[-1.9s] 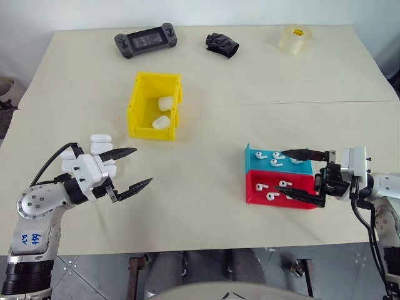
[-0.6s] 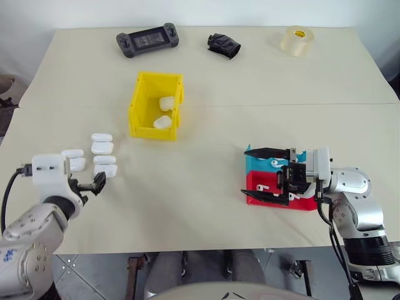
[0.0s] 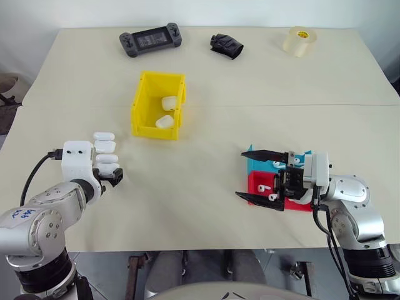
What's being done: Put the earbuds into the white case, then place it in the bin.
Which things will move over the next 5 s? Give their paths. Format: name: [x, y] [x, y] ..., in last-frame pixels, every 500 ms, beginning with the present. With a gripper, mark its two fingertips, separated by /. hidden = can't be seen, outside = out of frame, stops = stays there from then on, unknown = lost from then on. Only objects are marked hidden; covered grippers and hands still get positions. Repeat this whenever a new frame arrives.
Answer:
white earbud charging case: [107, 166] [113, 163] [127, 155] [165, 159] [205, 177] [221, 193] [227, 196] [233, 199] [231, 198] [228, 194] [225, 191]
white earbud: hidden hidden [294, 198] [294, 198] [294, 197] [294, 197] [296, 198] [297, 199] [295, 195] [294, 190] [292, 184]
left gripper: [89, 169]/[121, 169] [102, 164]/[128, 166] [120, 153]/[142, 163] [162, 152]/[176, 174] [205, 163]/[212, 196] [223, 175]/[225, 213] [230, 178]/[232, 216] [236, 182]/[239, 220] [234, 180]/[237, 219] [231, 178]/[234, 215] [228, 175]/[231, 212]
right gripper: [241, 154]/[235, 193] [242, 152]/[235, 191] [245, 151]/[238, 188] [277, 150]/[265, 187] [319, 175]/[304, 211] [325, 191]/[311, 222] [312, 192]/[303, 216] [299, 193]/[294, 209] [296, 189]/[291, 202] [293, 185]/[290, 195] [291, 180]/[289, 189]

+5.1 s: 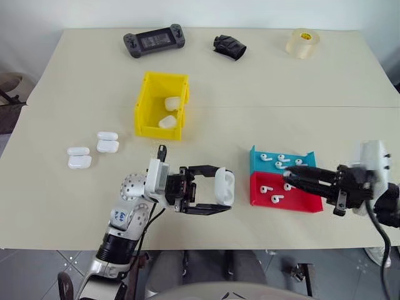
white earbud charging case: [224, 187] [224, 172] [229, 159] [229, 155] [232, 154] [228, 145] [214, 169] [223, 183] stops
white earbud: [288, 174] [266, 133] [242, 141] [236, 140] [239, 140] [234, 139] [219, 161] [228, 176] stops
left gripper: [227, 171]/[231, 208] [227, 157]/[231, 194] [229, 148]/[237, 182] [229, 145]/[239, 178] [231, 144]/[241, 176] [226, 136]/[238, 167] [214, 155]/[223, 189] [227, 167]/[231, 205] [229, 166]/[233, 204] stops
right gripper: [287, 169]/[284, 178] [266, 124]/[260, 135] [242, 132]/[236, 143] [238, 132]/[231, 142] [242, 134]/[236, 143] [248, 135]/[239, 151] [321, 159]/[302, 186] [326, 153]/[312, 182] [312, 150]/[302, 175] [306, 147]/[299, 169] [300, 144]/[295, 164]

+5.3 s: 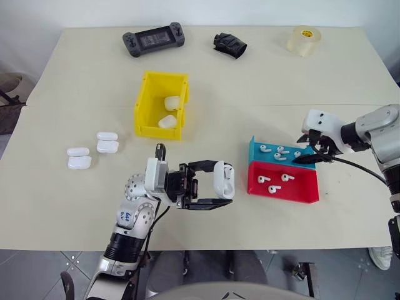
white earbud charging case: [224, 181] [223, 182] [223, 183] stops
white earbud: [227, 173] [227, 174] [227, 174] [227, 175] [226, 175] stops
left gripper: [227, 164]/[233, 201] [227, 165]/[232, 202] [227, 166]/[232, 203] [227, 166]/[232, 203] [226, 166]/[231, 203] [227, 166]/[232, 203] [227, 167]/[232, 204] [226, 169]/[230, 206] [224, 172]/[229, 208] [224, 171]/[229, 208] [225, 169]/[230, 205]
right gripper: [296, 142]/[292, 161] [297, 146]/[295, 158] [296, 148]/[296, 155] [292, 144]/[289, 156] [288, 139]/[283, 157] [287, 142]/[281, 156] [284, 146]/[279, 155] [281, 148]/[276, 156] stops

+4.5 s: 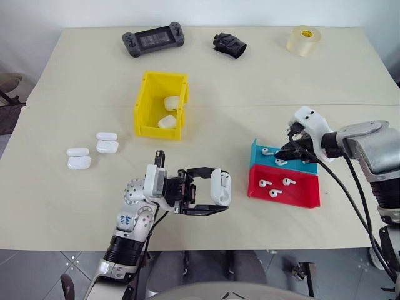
white earbud charging case: [221, 187] [221, 185] [222, 184] [225, 165] [229, 145] [229, 134] [228, 131] [229, 133] [231, 136] [230, 137] [225, 139]
white earbud: [224, 180] [225, 178] [226, 177] [230, 157] [234, 137] [235, 127] [233, 124] [235, 127] [236, 129] [235, 130] [229, 133]
white earbud: [278, 153] [279, 153] [280, 151] [263, 144] [247, 138] [238, 135] [237, 134] [238, 137] [240, 139] [239, 141] [233, 145]
left gripper: [224, 171]/[229, 208] [225, 169]/[230, 205] [226, 168]/[230, 204] [227, 151]/[234, 185] [228, 134]/[238, 166] [227, 126]/[239, 156] [226, 124]/[237, 153] [227, 126]/[239, 156] [229, 129]/[240, 158] [228, 129]/[239, 158] [223, 130]/[233, 159]
right gripper: [278, 150]/[274, 156] [279, 151]/[276, 157] [281, 148]/[277, 154] [264, 140]/[259, 148] [247, 133]/[241, 142] [239, 129]/[232, 139] [237, 127]/[230, 137] [239, 129]/[231, 140] [240, 132]/[233, 143] [240, 134]/[233, 145] [250, 139]/[240, 157]

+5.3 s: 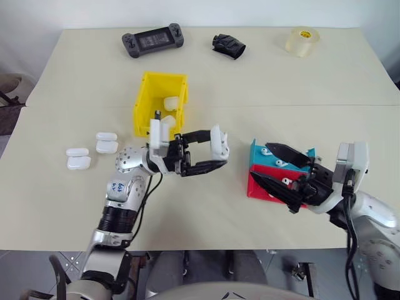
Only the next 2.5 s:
white earbud charging case: [219, 144] [221, 159] [226, 165] [191, 105] [167, 86] [161, 97]
left gripper: [219, 133]/[227, 162] [223, 147]/[226, 175] [227, 151]/[229, 179] [184, 97]/[202, 118] [159, 81]/[179, 93] [162, 109]/[180, 132]
right gripper: [265, 144]/[250, 172] [253, 155]/[243, 171] [229, 166]/[227, 170] [275, 151]/[267, 164] [297, 138]/[274, 164] [296, 137]/[274, 165]

